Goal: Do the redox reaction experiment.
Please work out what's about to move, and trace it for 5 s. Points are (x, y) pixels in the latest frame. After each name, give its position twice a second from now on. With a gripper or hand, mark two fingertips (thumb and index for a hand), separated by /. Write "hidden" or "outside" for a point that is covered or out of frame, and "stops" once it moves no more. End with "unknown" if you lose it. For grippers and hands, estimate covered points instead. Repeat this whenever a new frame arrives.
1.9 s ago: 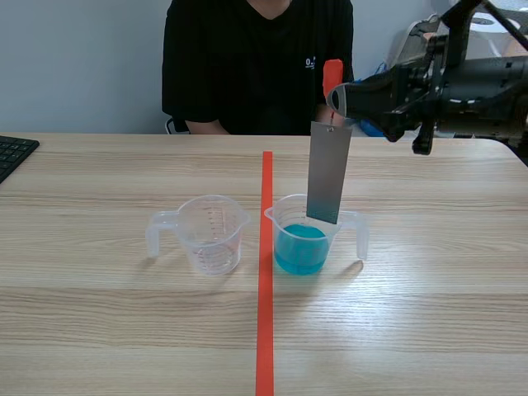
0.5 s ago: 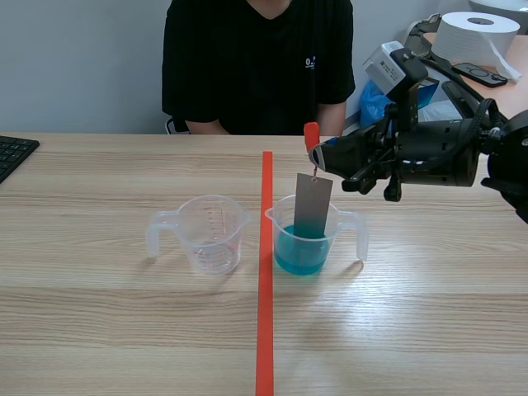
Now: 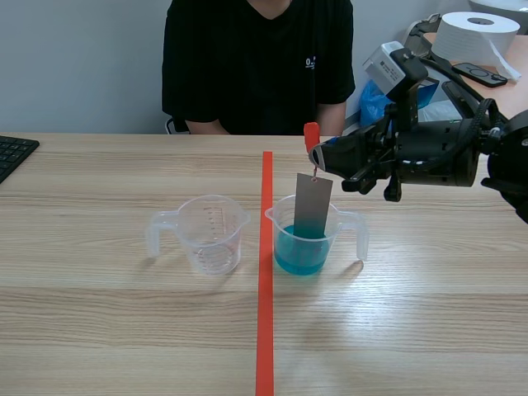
metal strip with red clip: (312, 198) (312, 198) (312, 198) (312, 192) (315, 164) (314, 131) (309, 112) (307, 104) (318, 95) stops
robot's left gripper: outside outside outside outside outside outside outside outside outside outside (162, 161)/(162, 161)
robot's right gripper: (315, 157)/(316, 156) (315, 157)/(316, 156) (315, 157)/(315, 156) (318, 154)/(319, 153) (319, 109)/(320, 108) (322, 61)/(323, 61) (317, 35)/(319, 35) (327, 13)/(328, 12) (329, 8)/(330, 7) (329, 9)/(330, 8) (329, 13)/(331, 12)

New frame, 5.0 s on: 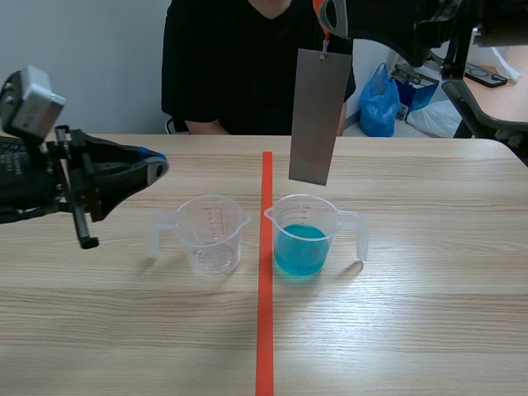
robot's left gripper: (162, 161)/(162, 161) (231, 170)/(231, 170) (266, 164)/(266, 164) (271, 151)/(271, 151) (258, 154)/(258, 154) (259, 155)/(259, 155) (259, 155)/(259, 155) (259, 155)/(259, 155) (259, 155)/(259, 155) (253, 166)/(253, 166) (133, 182)/(133, 182)

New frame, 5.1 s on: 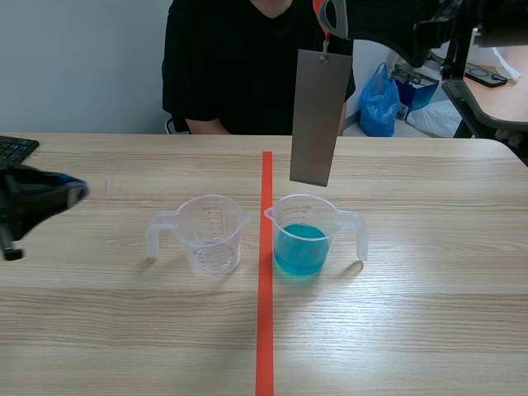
metal strip with red clip: (318, 99) (318, 99) (318, 99) (288, 95) (247, 96) (194, 111) (192, 125) (200, 145) (206, 172) (211, 192) (210, 201)
robot's left gripper: (73, 188)/(73, 188) outside outside outside outside outside outside stops
robot's right gripper: (329, 14)/(330, 13) (329, 13)/(330, 13) (329, 13)/(330, 13) (317, 5)/(318, 5) (238, 8)/(239, 7) (170, 22)/(172, 21) (174, 48)/(175, 47) (180, 90)/(181, 89) (192, 134)/(194, 133) (201, 147)/(203, 146) (165, 206)/(200, 163)

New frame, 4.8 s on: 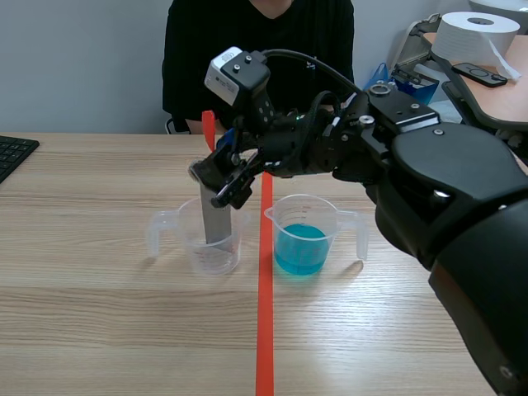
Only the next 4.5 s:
metal strip with red clip: (214, 194) (203, 211) (196, 224) (188, 238) stops
human hand: outside outside outside outside outside outside outside (249, 136)/(237, 142) (143, 148)/(122, 153) (36, 161)/(7, 164)
robot's right gripper: (193, 173)/(216, 149) (139, 238)/(177, 180) (100, 203)/(154, 156) (181, 206)/(239, 144) (273, 281)/(333, 193) (319, 293)/(388, 198) (327, 306)/(392, 211) stops

